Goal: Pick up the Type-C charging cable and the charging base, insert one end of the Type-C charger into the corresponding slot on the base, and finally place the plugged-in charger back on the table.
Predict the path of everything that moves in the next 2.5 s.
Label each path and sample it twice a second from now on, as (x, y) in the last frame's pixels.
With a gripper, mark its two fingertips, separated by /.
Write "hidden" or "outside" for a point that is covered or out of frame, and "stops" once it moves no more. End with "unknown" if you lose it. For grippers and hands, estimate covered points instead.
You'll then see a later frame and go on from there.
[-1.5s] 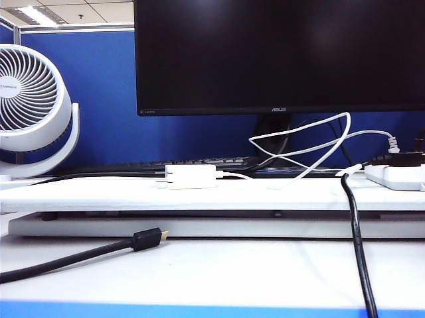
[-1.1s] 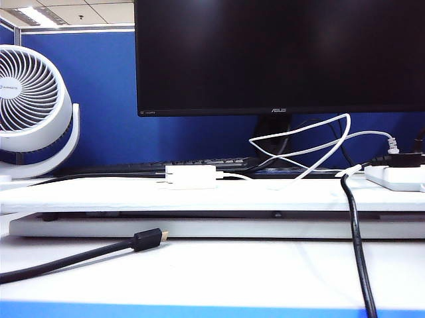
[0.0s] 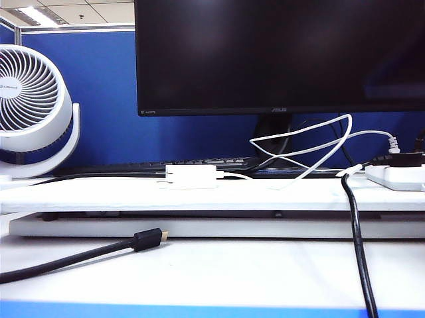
robot's right gripper: (376, 61)/(377, 61) (395, 162)/(395, 162) (411, 151)/(412, 151) outside outside outside

